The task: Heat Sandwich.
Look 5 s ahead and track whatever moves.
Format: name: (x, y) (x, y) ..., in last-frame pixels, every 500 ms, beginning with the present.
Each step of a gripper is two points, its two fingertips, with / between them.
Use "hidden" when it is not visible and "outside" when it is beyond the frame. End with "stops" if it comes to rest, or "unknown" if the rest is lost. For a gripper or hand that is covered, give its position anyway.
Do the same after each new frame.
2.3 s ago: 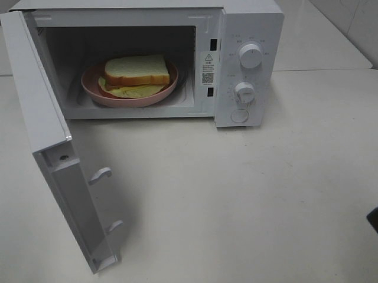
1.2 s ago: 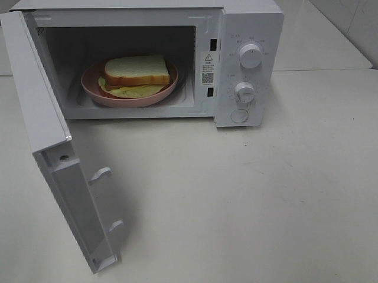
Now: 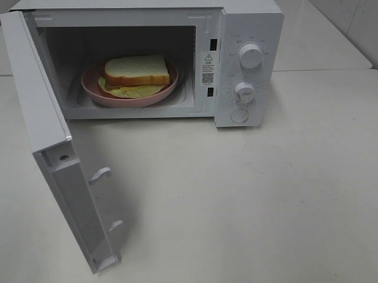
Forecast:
white microwave door: (58, 143) (58, 143) (58, 143) (58, 143) (58, 143) (58, 143) (58, 143) (58, 143) (58, 143) (66, 138) (93, 119)
left gripper: outside outside outside outside outside outside outside outside outside (35, 99)/(38, 103) (60, 99)/(64, 102)

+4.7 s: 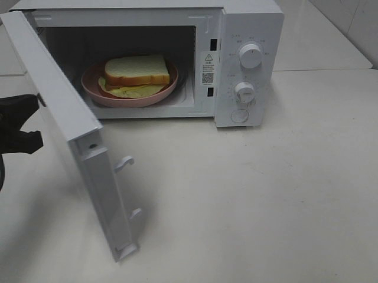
white microwave door: (72, 135) (106, 108) (116, 92) (120, 79) (120, 73) (120, 71) stops
left gripper: (35, 99)/(38, 103) (77, 98)/(80, 102) (110, 84)/(113, 87) (135, 65)/(139, 68) (158, 58)/(162, 60) (179, 57)/(182, 59) (175, 61)/(179, 62) (167, 66)/(170, 67) (169, 93)/(173, 95) (171, 124)/(175, 127) (116, 138)/(118, 143)

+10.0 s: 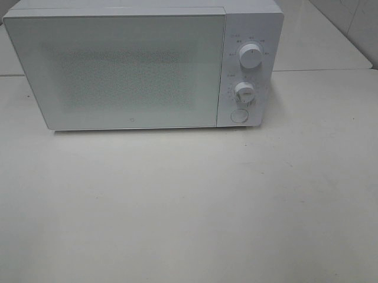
right gripper: outside outside outside (361, 67)/(365, 62) (346, 61)/(375, 58) (306, 84)/(361, 79) (270, 101)/(326, 98) (239, 108)/(297, 107) (230, 108)/(286, 107) (229, 104)/(280, 103) (229, 100)/(274, 98)

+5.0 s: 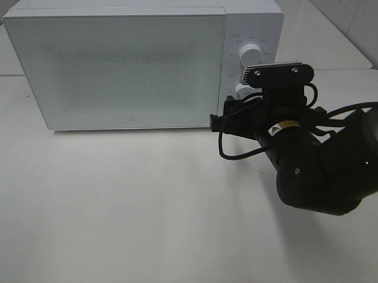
right gripper: (229, 100)/(274, 98) (226, 95)/(269, 94) (225, 91)/(263, 91) (234, 91)/(255, 91) (235, 90)/(254, 92) (236, 88)/(253, 96) (239, 85)/(250, 99) (244, 83)/(245, 101) (247, 83)/(243, 101) (247, 83)/(243, 101) (248, 80)/(242, 106)

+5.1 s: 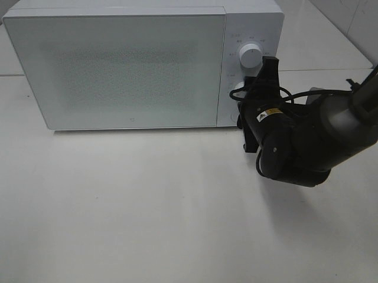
right gripper: (248, 80)/(242, 107) (246, 73)/(239, 119) (237, 89)/(234, 128) (225, 122)/(227, 134) (213, 154)/(221, 140) (237, 199)/(241, 186) (300, 221)/(303, 214) (370, 221)/(372, 216) outside outside outside

